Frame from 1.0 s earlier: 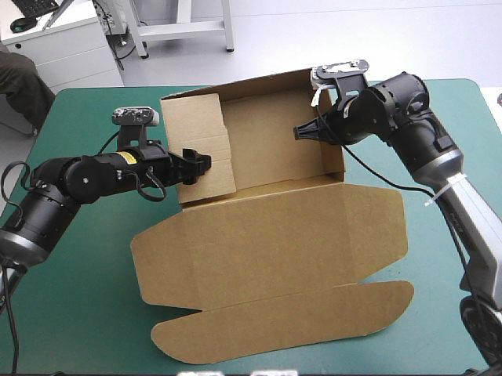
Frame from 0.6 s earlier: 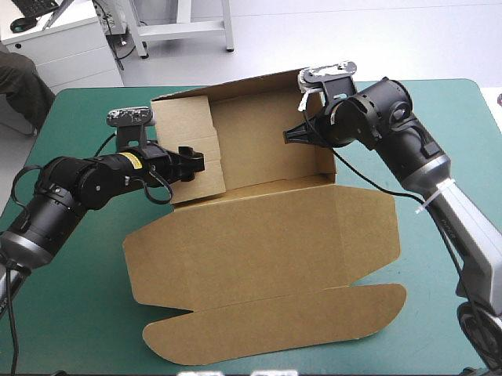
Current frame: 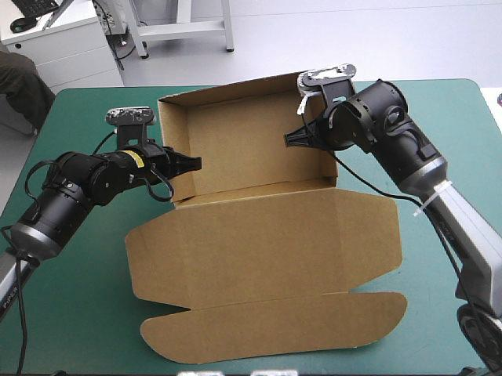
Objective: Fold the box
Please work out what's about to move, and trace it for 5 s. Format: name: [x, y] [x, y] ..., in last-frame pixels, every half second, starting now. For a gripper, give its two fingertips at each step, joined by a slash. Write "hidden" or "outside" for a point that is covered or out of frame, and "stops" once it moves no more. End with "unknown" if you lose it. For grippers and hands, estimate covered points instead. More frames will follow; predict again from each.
brown cardboard box: [261, 225] [267, 236] [273, 247] [273, 252] [269, 253] [269, 253] [269, 253] [269, 253] [269, 253] [287, 247] [384, 187]
left gripper: [170, 150]/[175, 151] [184, 158]/[188, 159] [197, 167]/[202, 167] [202, 171]/[206, 172] [182, 169]/[212, 180] [156, 71]/[182, 92] [123, 178]/[124, 230] [119, 235]/[120, 294] [119, 280]/[123, 342] stops
right gripper: [318, 135]/[323, 134] [320, 146]/[325, 145] [323, 157]/[328, 157] [322, 163]/[327, 162] [303, 172]/[343, 166] [314, 159]/[360, 155] [313, 162]/[359, 157] [310, 170]/[352, 164] [306, 177]/[343, 171] [324, 162]/[330, 161] [427, 105]/[432, 105]

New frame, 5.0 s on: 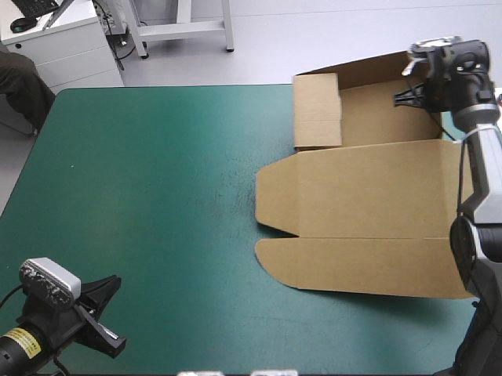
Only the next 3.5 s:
brown cardboard box: [381, 186] [434, 193] [441, 197] stops
left gripper: [119, 278]/[125, 341] [119, 278]/[125, 341] [119, 279]/[125, 342] [119, 279]/[125, 342] [120, 280]/[125, 342] [116, 288]/[124, 351] [117, 290]/[126, 356] [117, 291]/[126, 356]
right gripper: [423, 104]/[428, 103] [498, 125]/[500, 126] [492, 147]/[500, 153] [498, 120]/[500, 127] [415, 161]/[450, 143] [383, 269]/[403, 230] [385, 328]/[400, 274] [392, 342]/[410, 284]

